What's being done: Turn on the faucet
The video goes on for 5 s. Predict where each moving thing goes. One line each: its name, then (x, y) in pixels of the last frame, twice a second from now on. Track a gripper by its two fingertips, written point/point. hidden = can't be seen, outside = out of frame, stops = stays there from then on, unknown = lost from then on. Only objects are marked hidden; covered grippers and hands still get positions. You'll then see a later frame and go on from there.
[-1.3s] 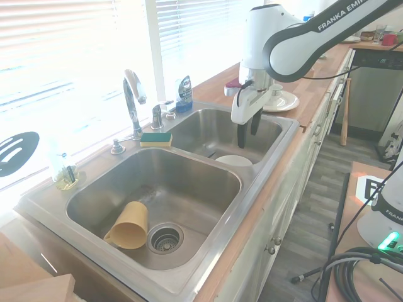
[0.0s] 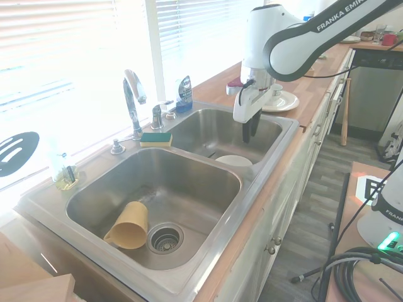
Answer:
gripper: (254, 135)/(248, 143) (252, 137)/(249, 140) (237, 131)/(237, 131) (196, 121)/(196, 121) (177, 116)/(177, 116) (170, 116)/(170, 116) (160, 110)/(160, 110) (155, 103)/(155, 103) (156, 102)/(156, 102) (179, 119)/(179, 119) (203, 119)/(203, 119)

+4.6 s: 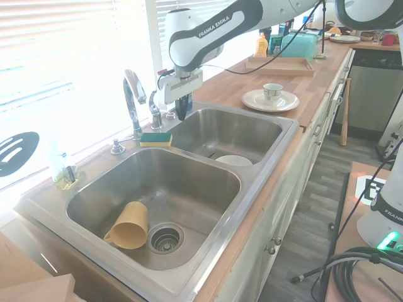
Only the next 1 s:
gripper: (182, 119)/(182, 119) (211, 120)/(211, 120) (234, 126)/(234, 126)

